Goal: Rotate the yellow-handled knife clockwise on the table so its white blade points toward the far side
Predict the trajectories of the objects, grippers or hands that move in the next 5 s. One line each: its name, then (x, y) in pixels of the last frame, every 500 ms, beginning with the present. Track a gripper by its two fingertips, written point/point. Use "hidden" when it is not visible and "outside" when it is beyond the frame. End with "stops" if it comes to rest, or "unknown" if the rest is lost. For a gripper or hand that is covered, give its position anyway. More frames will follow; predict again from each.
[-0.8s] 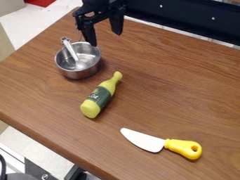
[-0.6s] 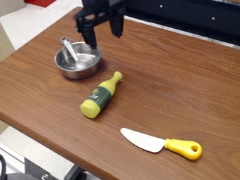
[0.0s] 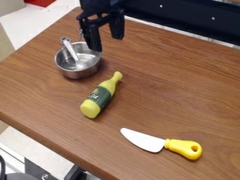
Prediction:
yellow-handled knife with white blade: (162, 144) (162, 144) (162, 144) (162, 144) (162, 144) (162, 145) (164, 148) (166, 130) (169, 120) (176, 116) (182, 120)
black robot gripper: (98, 51)/(119, 39) (115, 79)/(129, 61) (138, 111)/(147, 87) (160, 137)/(165, 113) (171, 153)/(176, 129) (178, 165)/(184, 142) (177, 165)/(183, 148) (172, 146)/(186, 137) (170, 136)/(185, 132) (168, 132)/(187, 132) (171, 134)/(192, 138)

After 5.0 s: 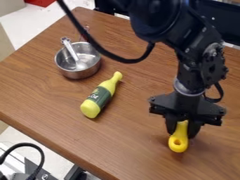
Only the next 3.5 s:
yellow-handled knife with white blade: (182, 120) (183, 126) (184, 132) (185, 135) stops
black robot gripper: (171, 134)/(192, 138) (170, 139)/(197, 145) (169, 144)/(202, 152) (163, 135)/(199, 138) (154, 117)/(191, 111) (140, 98)/(171, 86) (123, 79)/(145, 64) (110, 63)/(123, 47)

